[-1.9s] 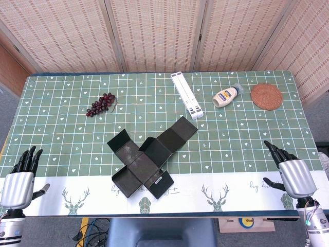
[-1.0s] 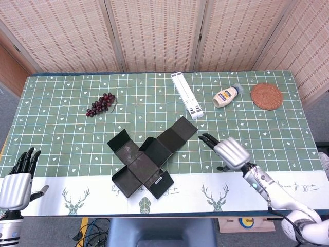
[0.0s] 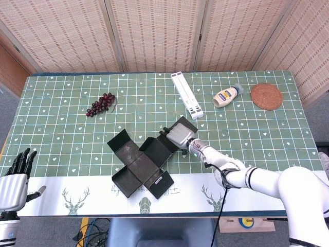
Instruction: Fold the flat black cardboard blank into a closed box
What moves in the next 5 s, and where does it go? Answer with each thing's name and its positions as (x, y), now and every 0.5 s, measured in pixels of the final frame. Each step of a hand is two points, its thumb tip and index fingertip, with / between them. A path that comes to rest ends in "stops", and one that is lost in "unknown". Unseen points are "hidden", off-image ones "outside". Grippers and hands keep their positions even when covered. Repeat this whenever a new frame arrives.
black cardboard box blank: (149, 157) (149, 157) (150, 157) (153, 151) (158, 152) (158, 153) (157, 154) (156, 154) (157, 154) (160, 155) (161, 157)
left robot hand: (45, 186)/(36, 151) (44, 186)/(34, 151) (47, 182)/(40, 148) (71, 166)/(74, 134) (97, 158)/(104, 131) (106, 160)/(117, 133) (112, 161)/(123, 134) (118, 164)/(130, 137) (131, 168)/(141, 136) (141, 172)/(148, 137) (143, 173)/(148, 137)
right robot hand: (183, 154)/(159, 132) (178, 152)/(156, 131) (178, 152)/(159, 133) (182, 152)/(169, 129) (187, 158)/(176, 133) (186, 160)/(176, 134) (185, 161)/(175, 135) (184, 161)/(173, 135) (180, 161)/(170, 135) (180, 157)/(164, 135) (179, 159)/(161, 139)

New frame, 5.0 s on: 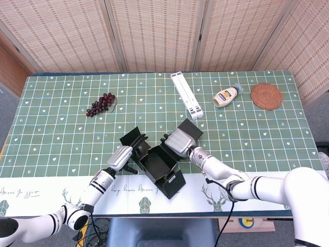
black cardboard box blank: (161, 157) (162, 158) (161, 160) (159, 160) (156, 161) (156, 161) (151, 159) (139, 150) (131, 139) (129, 135) (129, 136)
left robot hand: (143, 173)/(148, 137) (144, 176)/(149, 140) (144, 179)/(150, 143) (144, 182)/(152, 148) (144, 185)/(149, 153) (145, 186)/(146, 158) (143, 184)/(142, 157) (135, 175)/(128, 149) (127, 164)/(117, 138) (124, 160)/(114, 134) (124, 162)/(115, 135)
right robot hand: (179, 159)/(161, 139) (177, 160)/(158, 141) (175, 161)/(155, 144) (172, 162)/(152, 146) (168, 163)/(148, 148) (163, 164)/(140, 148) (164, 161)/(139, 143) (174, 151)/(149, 130) (182, 152)/(163, 125) (173, 153)/(156, 124) (166, 153)/(148, 125)

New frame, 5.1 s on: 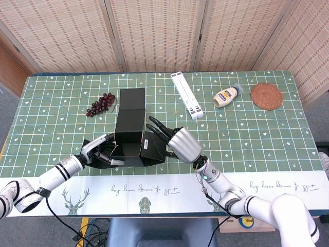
black cardboard box blank: (129, 136) (130, 139) (134, 145) (138, 153) (139, 154) (142, 155) (143, 156) stops
left robot hand: (124, 163)/(115, 135) (126, 167)/(120, 138) (130, 174)/(128, 144) (134, 182)/(133, 151) (135, 184)/(133, 152) (135, 184)/(135, 151) (136, 185)/(136, 151) (136, 185)/(138, 151) (137, 185)/(139, 152) (138, 184)/(140, 154) (138, 184)/(140, 155)
right robot hand: (164, 153)/(147, 125) (158, 157)/(138, 133) (152, 164)/(131, 144) (150, 171)/(129, 154) (150, 172)/(129, 158) (153, 173)/(131, 160) (154, 174)/(135, 162) (155, 175)/(140, 168) (155, 177)/(142, 170) (154, 178)/(142, 171) (155, 179)/(146, 175)

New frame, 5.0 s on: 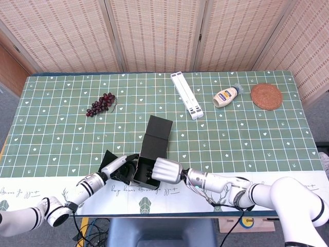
black cardboard box blank: (146, 156) (147, 157) (149, 157) (148, 156) (145, 154) (146, 151) (147, 152) (147, 151) (137, 151) stops
left robot hand: (138, 184)/(140, 155) (138, 185)/(141, 156) (139, 186)/(143, 157) (138, 185)/(142, 156) (138, 183)/(136, 153) (135, 178)/(135, 146) (126, 175)/(125, 137) (121, 174)/(119, 134) (118, 175)/(114, 134) (117, 176)/(114, 135) (116, 178)/(112, 137)
right robot hand: (155, 180)/(147, 175) (155, 182)/(148, 177) (157, 184)/(151, 179) (157, 182)/(150, 177) (159, 176)/(138, 167) (170, 168)/(148, 154) (184, 165)/(165, 148) (183, 165)/(167, 147) (163, 155)/(148, 136) (166, 174)/(155, 141) (163, 177)/(157, 144)

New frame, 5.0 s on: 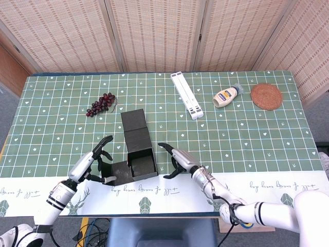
black cardboard box blank: (135, 152) (134, 151) (131, 148) (132, 143) (142, 127) (144, 127) (144, 130) (144, 131) (143, 133) (143, 134) (142, 136)
left robot hand: (116, 178)/(113, 137) (113, 177)/(109, 136) (107, 173)/(100, 133) (93, 161)/(80, 120) (79, 153)/(58, 116) (91, 154)/(72, 112) (108, 159)/(93, 113) (115, 160)/(102, 112) (112, 161)/(100, 115) (114, 161)/(101, 115) (115, 156)/(100, 111)
right robot hand: (163, 177)/(158, 144) (155, 176)/(151, 144) (146, 173)/(148, 141) (147, 166)/(151, 135) (156, 153)/(165, 122) (157, 155)/(167, 124) (156, 159)/(165, 127) (154, 161)/(165, 130) (155, 162)/(164, 130) (155, 163)/(163, 131) (153, 165)/(162, 133)

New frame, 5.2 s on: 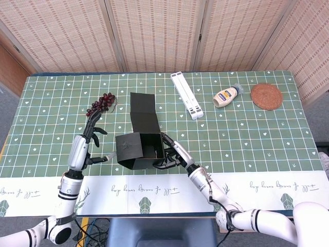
black cardboard box blank: (141, 136) (140, 137) (140, 136) (137, 137) (138, 138) (141, 142) (145, 145) (149, 146) stops
left robot hand: (116, 153)/(99, 110) (124, 156)/(112, 114) (125, 156)/(126, 124) (128, 158)/(132, 129) (129, 163)/(134, 133) (133, 168)/(141, 139) (133, 170)/(141, 141) (136, 172)/(144, 144) (141, 173)/(149, 149) (142, 173)/(149, 153) (141, 174)/(148, 155)
right robot hand: (153, 165)/(161, 133) (151, 166)/(156, 134) (152, 165)/(155, 133) (152, 165)/(152, 132) (153, 165)/(153, 134) (156, 168)/(155, 138) (161, 172)/(159, 142) (163, 174)/(163, 144) stops

